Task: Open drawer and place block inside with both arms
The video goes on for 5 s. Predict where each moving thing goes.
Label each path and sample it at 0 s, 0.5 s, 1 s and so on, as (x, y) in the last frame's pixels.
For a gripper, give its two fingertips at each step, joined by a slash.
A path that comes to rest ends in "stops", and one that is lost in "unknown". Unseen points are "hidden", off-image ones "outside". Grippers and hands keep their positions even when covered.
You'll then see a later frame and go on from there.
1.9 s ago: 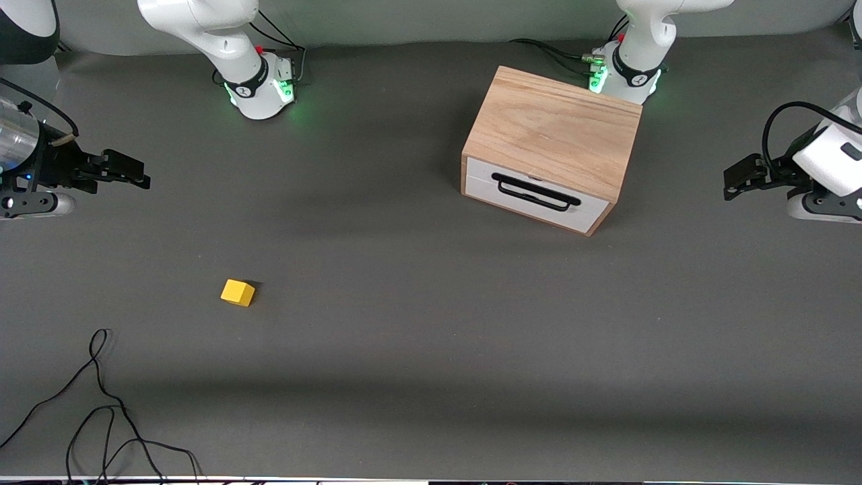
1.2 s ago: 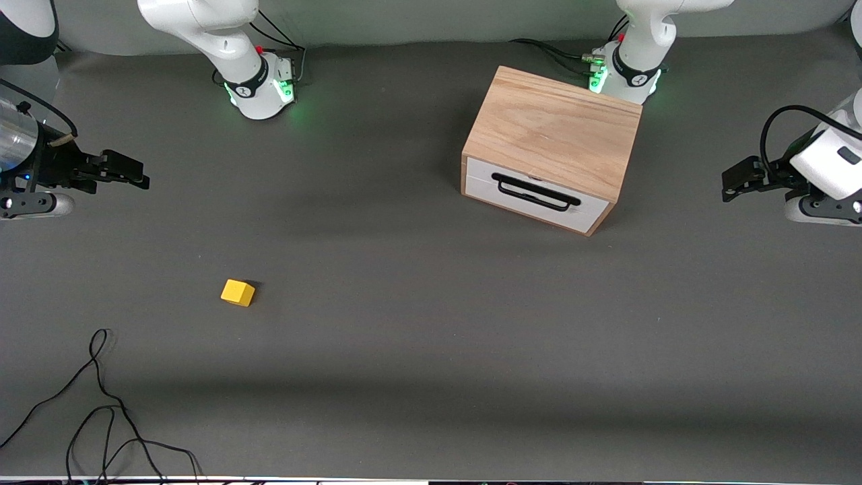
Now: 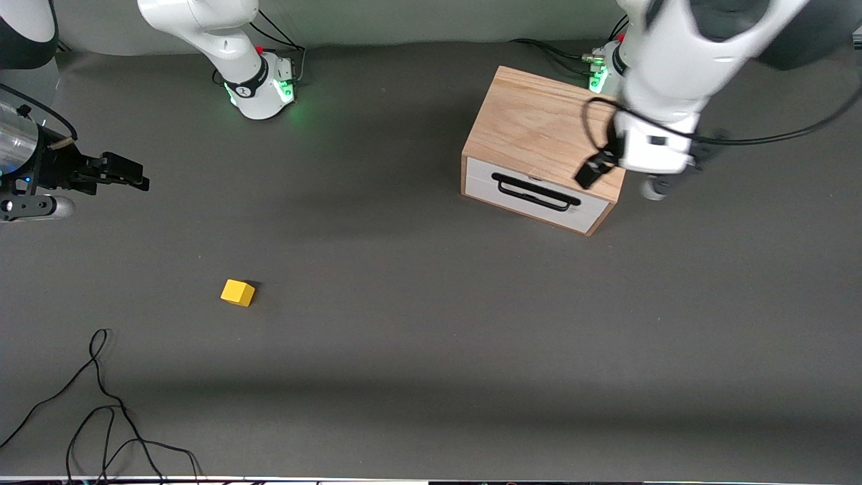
yellow block: (238, 292) (238, 292) (238, 292) (238, 292) (238, 292) (238, 292) (238, 292) (241, 292) (245, 291) (243, 286) (216, 274)
white-fronted wooden drawer with black handle: (544, 172) (544, 172) (544, 172) (544, 172) (544, 172) (544, 172) (544, 172) (540, 181) (535, 193) (530, 204) (527, 212)
robot's left gripper: (584, 183)/(623, 151) (537, 176)/(561, 135) (534, 199)/(552, 158) (525, 223)/(542, 184) (523, 227)/(539, 190) (524, 229)/(538, 193) (523, 234)/(537, 199) (519, 244)/(533, 209) (511, 268)/(525, 233) (502, 286)/(516, 250) (501, 297)/(514, 261)
robot's right gripper: (97, 190)/(146, 186) (107, 205)/(154, 202) (143, 239)/(185, 237) (166, 267)/(204, 268) (193, 288)/(227, 290) (212, 295)/(243, 299) (220, 301)/(250, 306) (230, 300)/(259, 306) (232, 299)/(259, 305) (241, 294)/(258, 298) (228, 290)/(246, 292)

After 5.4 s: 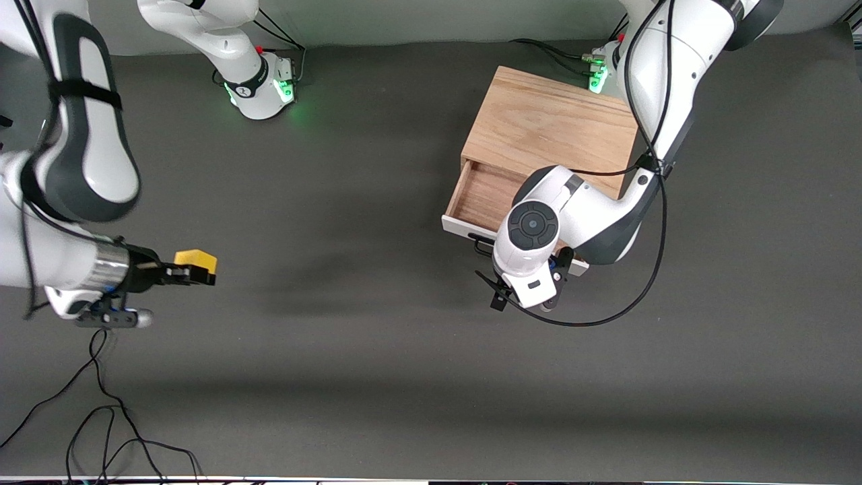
yellow block: (195, 265) (187, 255) (182, 245) (244, 236) (363, 229) (437, 228) (470, 223) (489, 220) hidden hidden (492, 214)
robot's left gripper: (499, 298)/(513, 262) (494, 318)/(507, 281) (563, 291)/(587, 251) (674, 228)/(720, 201) (720, 185)/(776, 177) (727, 179)/(785, 174) (734, 184)/(792, 179) (730, 184)/(788, 182) (727, 184)/(785, 184) (728, 183)/(787, 185) (733, 176)/(793, 177)
robot's right gripper: (190, 280)/(212, 279) (167, 261)/(192, 259) (173, 262)/(199, 259) (236, 250)/(262, 250) (344, 243)/(370, 250) (428, 233)/(452, 242) (471, 219)/(493, 228) (478, 220)/(499, 227) (478, 220)/(499, 228) (477, 218)/(507, 229) (449, 184)/(486, 196)

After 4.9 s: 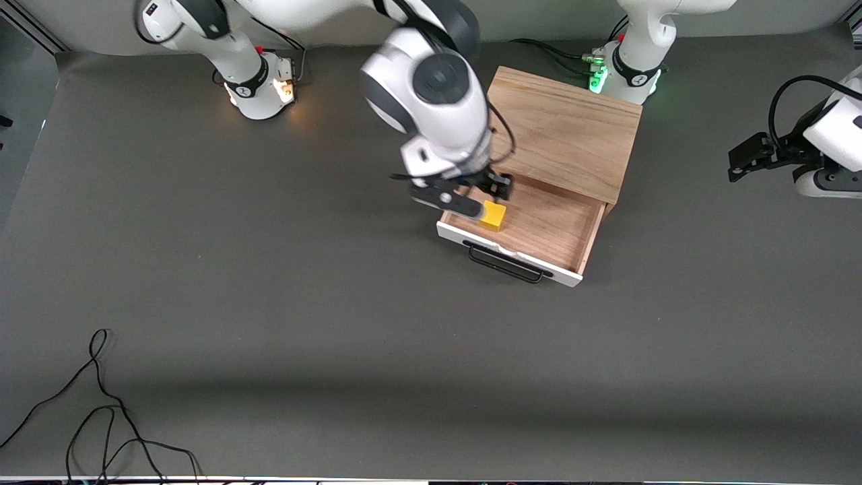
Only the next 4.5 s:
robot's right gripper: (461, 189)/(496, 200) (295, 166)/(341, 176) (142, 184)/(196, 186) (110, 221)/(161, 223) (98, 225)/(153, 228) (91, 225)/(146, 229) (88, 219)/(138, 222) (94, 204)/(141, 205) (103, 196)/(151, 195) (106, 196)/(158, 194)

